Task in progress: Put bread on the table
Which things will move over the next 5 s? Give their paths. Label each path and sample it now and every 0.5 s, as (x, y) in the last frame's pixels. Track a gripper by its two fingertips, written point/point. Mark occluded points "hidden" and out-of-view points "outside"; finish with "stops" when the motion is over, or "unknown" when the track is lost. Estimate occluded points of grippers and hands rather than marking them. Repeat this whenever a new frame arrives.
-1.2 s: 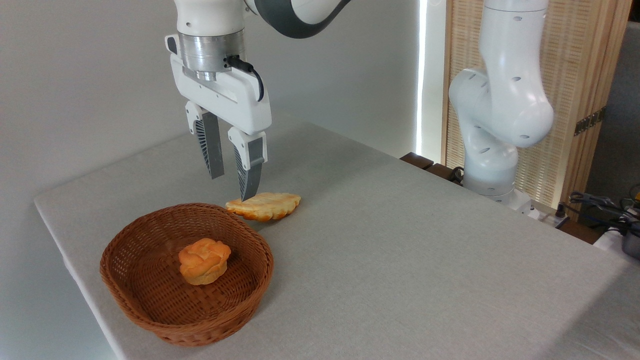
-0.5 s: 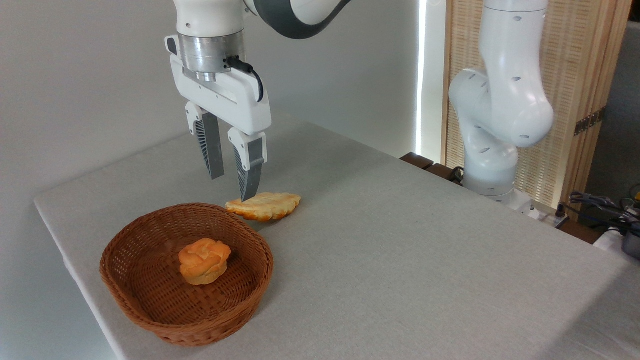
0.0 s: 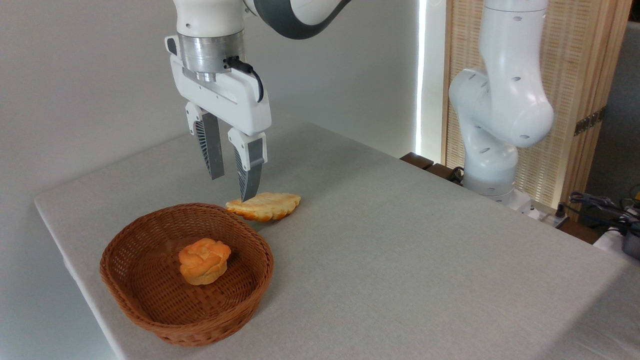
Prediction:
round orange bread bun: (204, 261) (204, 261) (204, 261) (204, 261) (204, 261) (202, 260) (201, 260) (204, 242) (216, 217) (258, 215) (293, 216)
white gripper with grey fingers: (217, 176)/(247, 199) (218, 184)/(247, 207) (194, 217)/(222, 242) (194, 236)/(221, 261) (196, 245)/(221, 268) (196, 245)/(220, 267) (198, 248)/(214, 263) (203, 230)/(217, 242) (216, 205)/(231, 217) (255, 204)/(271, 215) (286, 203)/(304, 215)

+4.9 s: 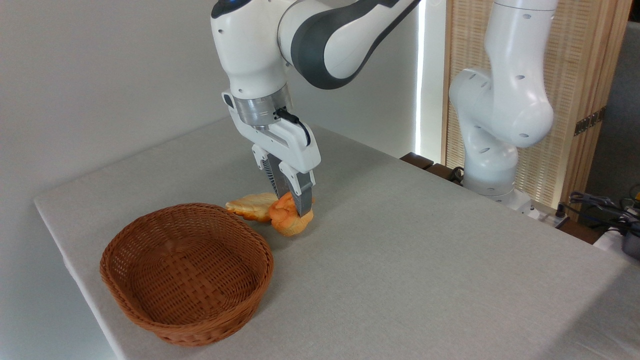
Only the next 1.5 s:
round orange bread bun: (291, 214) (299, 225) stops
white gripper with grey fingers: (287, 204)/(303, 214) (280, 198)/(306, 218) (236, 161)/(262, 183) (218, 154)/(244, 177)

